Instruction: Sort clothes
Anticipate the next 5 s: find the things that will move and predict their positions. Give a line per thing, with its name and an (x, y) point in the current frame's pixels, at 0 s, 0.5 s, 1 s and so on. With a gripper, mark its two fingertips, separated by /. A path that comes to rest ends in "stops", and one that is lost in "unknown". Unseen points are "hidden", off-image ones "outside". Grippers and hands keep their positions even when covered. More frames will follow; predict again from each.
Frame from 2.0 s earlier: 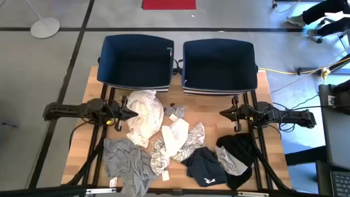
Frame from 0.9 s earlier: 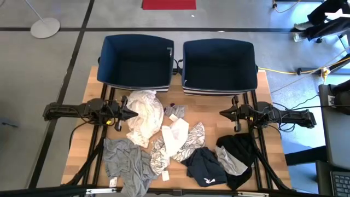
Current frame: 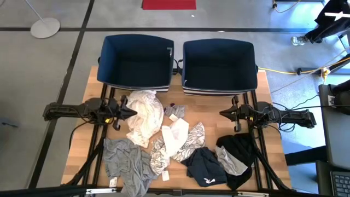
robot's left gripper: (138, 114)/(138, 114) (135, 107)/(135, 107) (143, 109)/(143, 109) (149, 119)/(149, 119) (149, 120)/(149, 120) (145, 113)/(149, 119) (141, 111)/(148, 119) (143, 114)/(150, 122) (142, 110)/(149, 117) (144, 112)/(149, 118) (148, 116)/(148, 117)
robot's right gripper: (219, 114)/(219, 113) (220, 109)/(220, 109) (221, 108)/(221, 107) stops

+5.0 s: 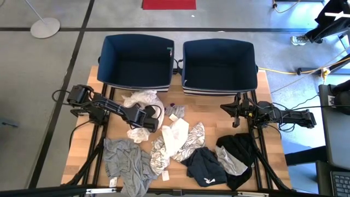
large white garment: (144, 114) (147, 116) (151, 117) (155, 118) (157, 111) (157, 92) (137, 59) (136, 61) (136, 63) (136, 66) (141, 73)
robot's left gripper: (148, 116)/(148, 117) (151, 120)/(152, 121) (153, 119)/(153, 120) (152, 111)/(153, 112) (151, 100)/(152, 101) (146, 75)/(147, 77) (117, 35)/(119, 37) (105, 19)/(107, 21) (126, 35)/(127, 37) (136, 51)/(137, 52) (142, 59)/(144, 61)

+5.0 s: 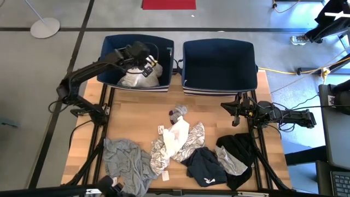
robot's left gripper: (142, 59)/(144, 61) (141, 60)/(144, 63) (139, 56)/(145, 62) (144, 57)/(150, 64) (155, 85)/(157, 94) (162, 107)/(163, 117) (169, 122)/(169, 131) (174, 135)/(173, 144) (174, 134)/(173, 142) (174, 133)/(174, 140) (174, 137)/(174, 137)

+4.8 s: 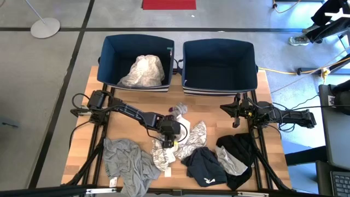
small white cloth: (178, 135) (178, 134) (179, 130) (176, 115) (162, 84) (143, 60) (133, 64) (129, 70) (127, 72) stops
robot's left gripper: (174, 135)/(174, 138) (175, 135)/(174, 135) (178, 128)/(177, 128) (174, 112)/(174, 113) (156, 82)/(156, 83) (138, 55)/(139, 56) (125, 58)/(126, 59) (124, 60)/(127, 62) (131, 60)/(138, 65) (157, 86)/(158, 94) (171, 118)/(171, 127)

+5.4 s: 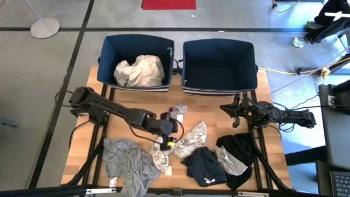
white patterned cloth: (177, 146) (177, 146) (177, 146) (177, 145) (176, 142) (176, 131) (176, 114) (156, 75) (143, 49) (140, 50) (145, 62)
robot's left gripper: (176, 130)/(176, 139) (176, 139)/(176, 147) (174, 141)/(174, 148) (174, 145)/(174, 145) (174, 136)/(174, 137) (176, 120)/(176, 121) (174, 99)/(174, 100) (151, 55)/(151, 57) (123, 19)/(124, 20) (136, 33)/(137, 34) (140, 56)/(141, 57)

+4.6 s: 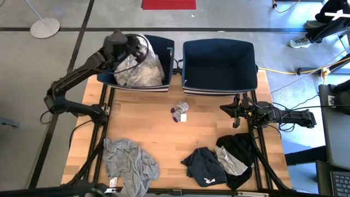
white patterned cloth: (141, 53) (146, 64) stops
robot's left gripper: (138, 39)/(138, 40) (140, 59)/(141, 60) (141, 63)/(142, 65) (139, 57)/(144, 63) (150, 75)/(154, 82) (155, 103)/(158, 111) (158, 119)/(160, 128) (158, 122)/(160, 130) stops
robot's right gripper: (220, 107)/(220, 107) (220, 107)/(220, 107) (220, 107)/(220, 107) (220, 107)/(220, 107) (221, 107)/(221, 106) (225, 109)/(225, 108) (216, 118)/(216, 117) (214, 138)/(214, 137) (225, 158)/(225, 157) (226, 162)/(227, 158) (224, 163)/(228, 156)

